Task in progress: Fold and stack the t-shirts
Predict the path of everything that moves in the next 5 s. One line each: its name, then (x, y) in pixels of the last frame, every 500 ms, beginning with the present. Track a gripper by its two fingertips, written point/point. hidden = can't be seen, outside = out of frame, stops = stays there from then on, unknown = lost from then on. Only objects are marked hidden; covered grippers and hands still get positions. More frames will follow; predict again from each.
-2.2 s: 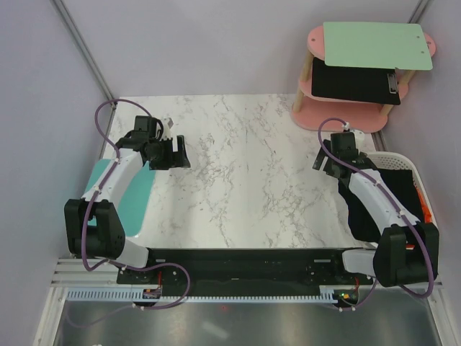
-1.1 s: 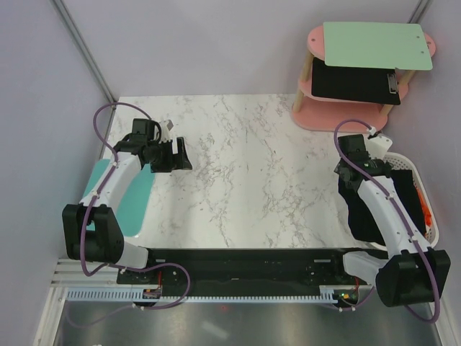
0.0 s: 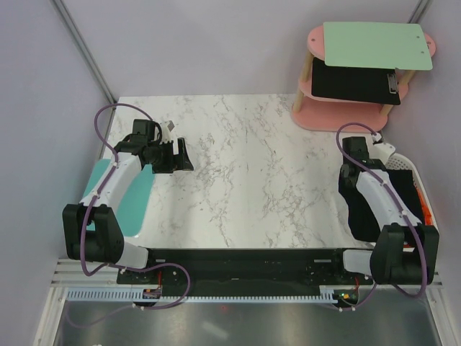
black t-shirt: (379, 202) (376, 201) (351, 165) (319, 161) (288, 169) (256, 177) (249, 180) (249, 179) (257, 168) (271, 143) (228, 154)
robot's left gripper: (173, 170)/(192, 168) (174, 171)/(193, 168) (174, 171)/(193, 168) (174, 171)/(193, 168) (165, 169)/(186, 166) (162, 169)/(184, 166) (160, 168)/(182, 165) (160, 168)/(182, 165) (158, 168)/(180, 165) (131, 159)/(155, 151) (120, 161)/(144, 150)
robot's right gripper: (365, 184)/(365, 184) (379, 164)/(379, 164) (355, 99)/(355, 99) (242, 122)/(242, 122) (206, 166)/(227, 156) (279, 150)/(301, 150) (279, 168)/(300, 168) (285, 170)/(285, 170) (297, 128)/(297, 128) (296, 72)/(296, 72) (187, 114)/(187, 114)

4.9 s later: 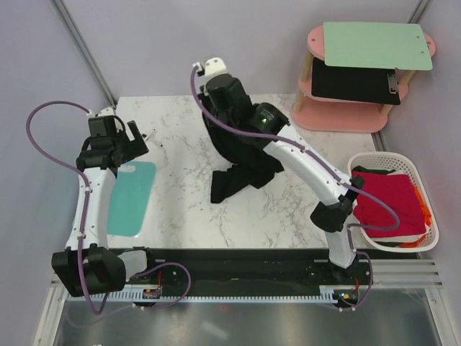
black t-shirt: (239, 150) (236, 173) (246, 198) (252, 207) (252, 207) (248, 205) (242, 196) (236, 186) (228, 184) (226, 185) (230, 190)
robot's left gripper: (120, 157)/(144, 147) (122, 167)/(146, 157) (128, 168)/(151, 158) (175, 174)/(198, 172) (195, 198)/(217, 198) (209, 203)/(209, 203) (214, 164)/(214, 164) (205, 165)/(205, 165) (200, 167)/(200, 167) (191, 162)/(191, 162) (180, 164)/(202, 160)
robot's right gripper: (207, 106)/(207, 106) (206, 79)/(206, 79) (286, 123)/(286, 123) (309, 134)/(309, 134) (303, 143)/(308, 143) (301, 142)/(307, 142) (268, 154)/(286, 152) (250, 184)/(264, 178) (268, 170)/(268, 170) (301, 210)/(301, 210) (289, 202)/(314, 205)

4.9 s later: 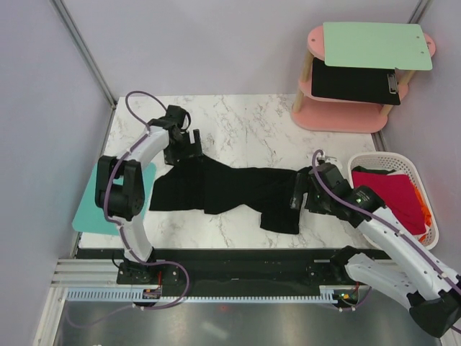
black t-shirt: (230, 190) (230, 190) (230, 190) (230, 189) (231, 187) (235, 187) (241, 186) (245, 185) stops
robot's left gripper: (180, 165)/(202, 160) (178, 180)/(200, 176) (167, 186)/(187, 179) (168, 191)/(188, 185) (168, 191)/(189, 184) (167, 183)/(188, 176) (167, 182)/(189, 175) (169, 199)/(189, 191) (172, 212)/(191, 205) (174, 215)/(189, 210) (181, 206)/(181, 206)
robot's right gripper: (291, 203)/(316, 207) (239, 185)/(261, 179) (206, 197)/(224, 187) (217, 189)/(217, 189) (237, 167)/(237, 167) (281, 151)/(281, 151) (295, 136)/(295, 136) (307, 134)/(307, 134) (308, 134)/(308, 134) (306, 133)/(306, 133) (301, 141)/(301, 141)

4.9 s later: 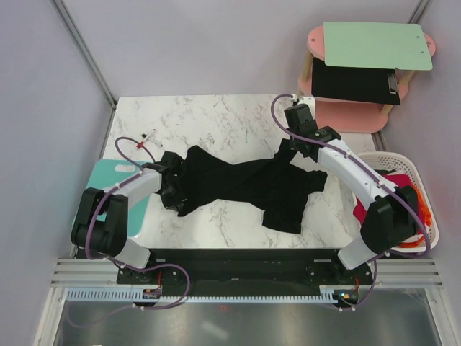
black t-shirt: (246, 185) (255, 181) (245, 174) (239, 178) (243, 192) (243, 193) (242, 194) (243, 191) (243, 191) (244, 197) (244, 201)
robot's left gripper: (180, 209)/(180, 209) (176, 168)/(176, 168) (146, 143)/(146, 143) (103, 142)/(103, 142) (82, 146)/(82, 146) (130, 132)/(130, 132) (170, 135)/(170, 135) (165, 119)/(165, 119) (164, 142)/(164, 142) (163, 157)/(163, 157) (164, 160)/(164, 160)
robot's right gripper: (301, 140)/(301, 140) (307, 132)/(307, 132) (329, 118)/(329, 118) (380, 113)/(380, 113) (426, 113)/(426, 113) (349, 91)/(349, 91) (303, 113)/(303, 113) (303, 101)/(303, 101) (303, 118)/(303, 118) (307, 134)/(307, 134) (306, 168)/(306, 168)

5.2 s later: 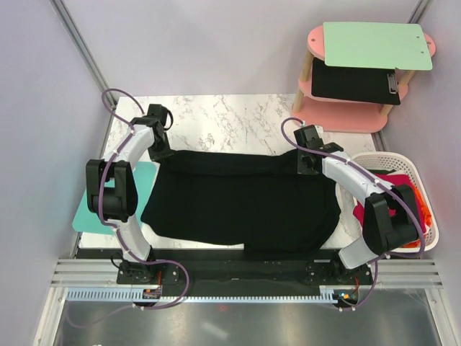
black t-shirt: (244, 202) (244, 205) (244, 205) (244, 205) (244, 205) (244, 205) (244, 205) (244, 205) (244, 204) (244, 201) (244, 187)
robot's left gripper: (164, 163)/(164, 163) (151, 177)/(174, 171) (150, 172)/(173, 165) (154, 175)/(177, 168) (154, 177)/(177, 171) (156, 178)/(179, 172) (158, 181)/(181, 175) (158, 181)/(181, 175) (177, 175)/(177, 175) (181, 178)/(181, 178) (184, 168)/(184, 168)
robot's right gripper: (306, 171)/(306, 171) (302, 189)/(302, 189) (283, 196)/(307, 195) (288, 185)/(288, 185) (288, 183)/(288, 183) (290, 202)/(290, 202) (291, 195)/(291, 195) (285, 196)/(285, 196) (294, 188)/(294, 188) (294, 179)/(294, 179) (290, 155)/(290, 155)

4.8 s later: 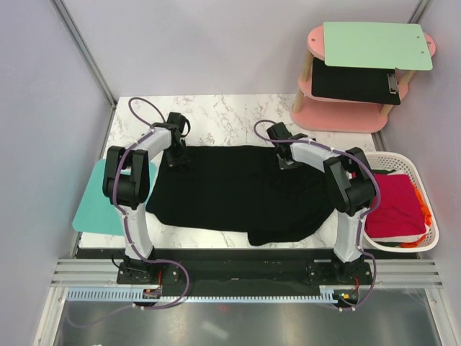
black t-shirt: (244, 191) (244, 182) (244, 185) stops
robot's left gripper: (184, 170)/(184, 170) (184, 168)/(184, 168) (184, 168)/(184, 168) (184, 168)/(184, 168) (177, 169)/(197, 164) (176, 169)/(197, 165) (173, 156)/(196, 150) (172, 165)/(194, 159) (171, 168)/(194, 162) (170, 172)/(193, 166) (169, 174)/(191, 168)
robot's right gripper: (292, 167)/(292, 167) (290, 155)/(290, 155) (297, 163)/(297, 163) (298, 165)/(298, 165) (304, 171)/(304, 171) (307, 187)/(307, 187) (300, 167)/(300, 167) (296, 173)/(296, 173) (289, 190)/(311, 187) (282, 160)/(305, 158) (282, 175)/(303, 173)

